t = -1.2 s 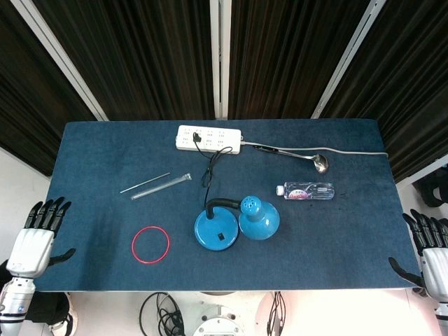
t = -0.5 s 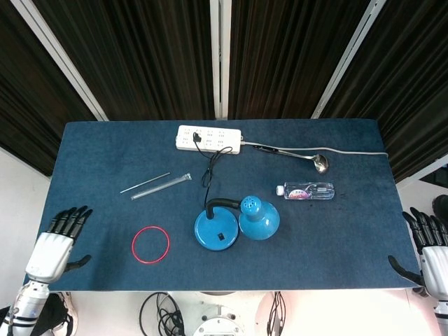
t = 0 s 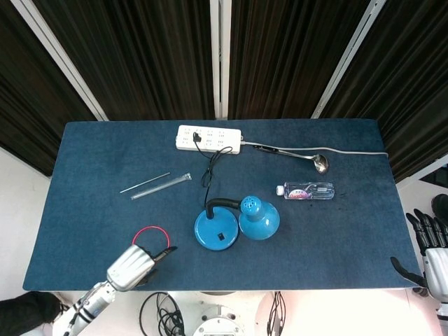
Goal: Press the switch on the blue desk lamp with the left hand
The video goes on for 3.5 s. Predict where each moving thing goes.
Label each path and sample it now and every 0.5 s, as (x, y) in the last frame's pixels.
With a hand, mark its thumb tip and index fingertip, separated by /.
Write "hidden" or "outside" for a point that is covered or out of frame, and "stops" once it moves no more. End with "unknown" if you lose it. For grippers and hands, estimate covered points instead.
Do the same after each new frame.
left robot hand: (155, 271)/(176, 247) (187, 264)/(210, 244) (198, 256)/(222, 238) (199, 255)/(222, 238) (200, 257)/(222, 238) (197, 255)/(220, 235) (161, 247)/(180, 216) (111, 239)/(122, 197)
right robot hand: (392, 258)/(407, 213) (397, 256)/(415, 213) (401, 255)/(419, 212) (402, 256)/(420, 212) (401, 256)/(420, 213) (401, 256)/(419, 213) (399, 255)/(417, 213) (397, 255)/(414, 212)

